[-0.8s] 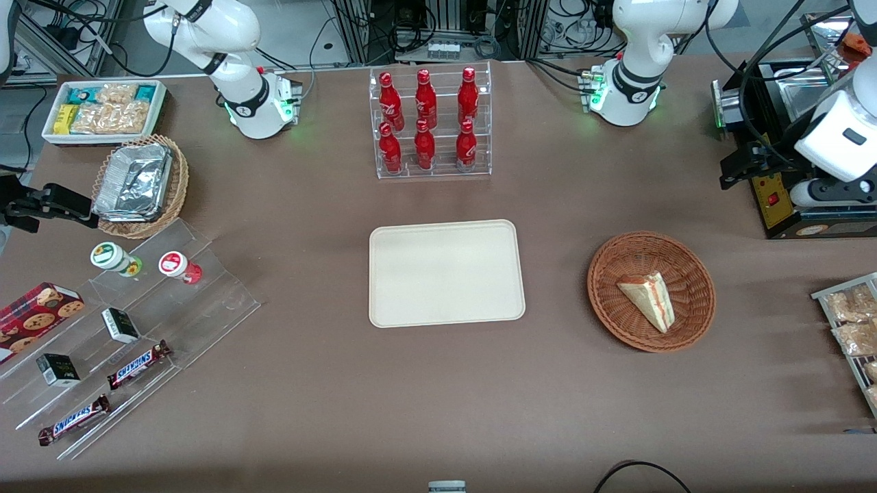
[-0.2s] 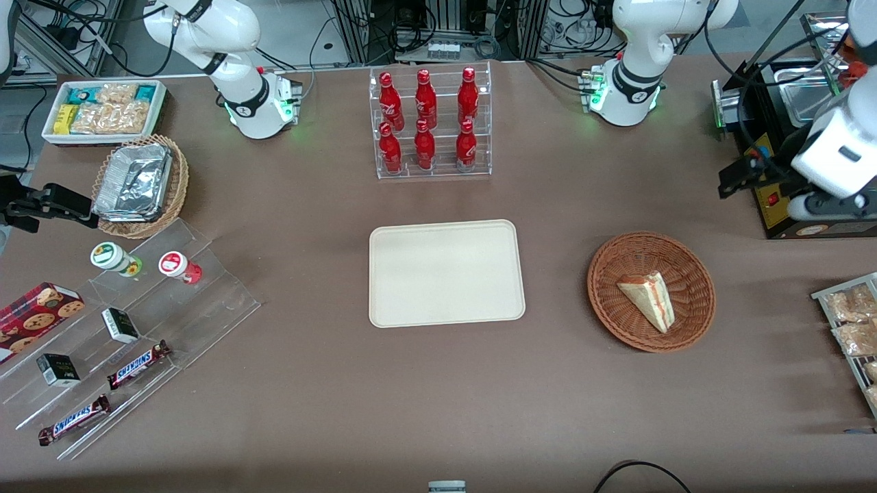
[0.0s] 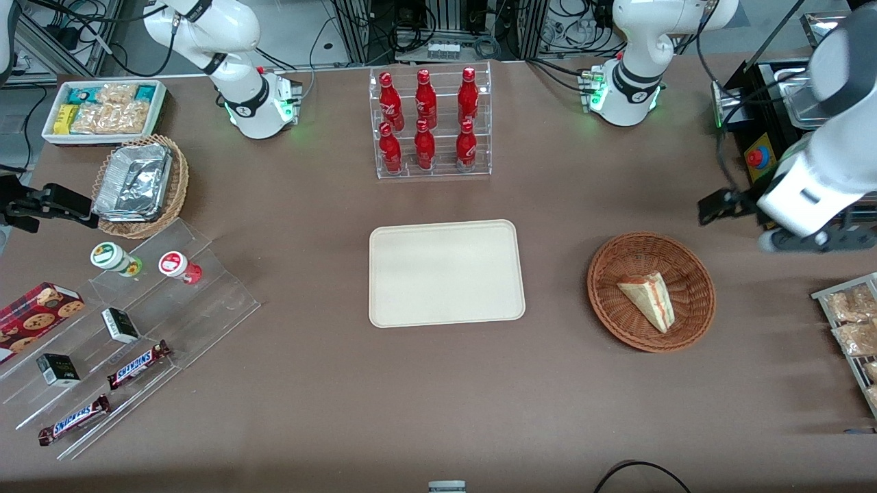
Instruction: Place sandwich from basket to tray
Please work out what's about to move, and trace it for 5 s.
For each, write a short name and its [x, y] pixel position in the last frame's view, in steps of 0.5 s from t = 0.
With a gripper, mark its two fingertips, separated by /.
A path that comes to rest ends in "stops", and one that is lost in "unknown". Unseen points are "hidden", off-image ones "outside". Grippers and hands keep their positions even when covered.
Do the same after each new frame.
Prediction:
triangular sandwich: [650, 299] [650, 299] [650, 299] [650, 299] [650, 299] [650, 302] [651, 304] [646, 296] [595, 285] [529, 278] [479, 271]
gripper: [703, 221]/[756, 220] [670, 254]/[715, 248] [652, 269]/[691, 258] [643, 281]/[678, 268] [639, 288]/[672, 274] [639, 291]/[666, 280] [648, 293]/[658, 289] [657, 283]/[663, 281] [592, 263]/[599, 262] [524, 252]/[530, 251] [471, 245]/[477, 245]

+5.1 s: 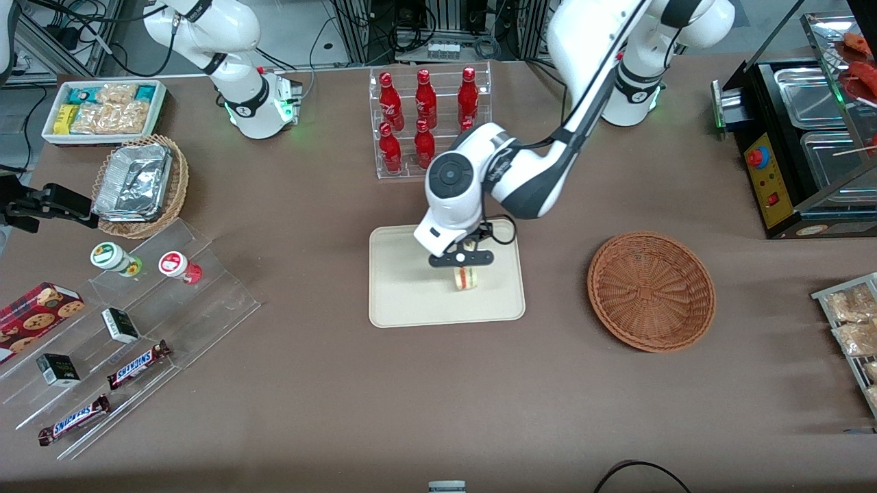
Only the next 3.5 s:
triangular sandwich: [465, 268] [447, 263] stops
gripper: [461, 244]/[467, 244] [442, 245]/[448, 244] [441, 247]/[451, 247] [432, 246]/[468, 243] [496, 231]/[540, 220] [583, 220]/[634, 208] [662, 204]/[717, 196] [716, 181]/[774, 178]

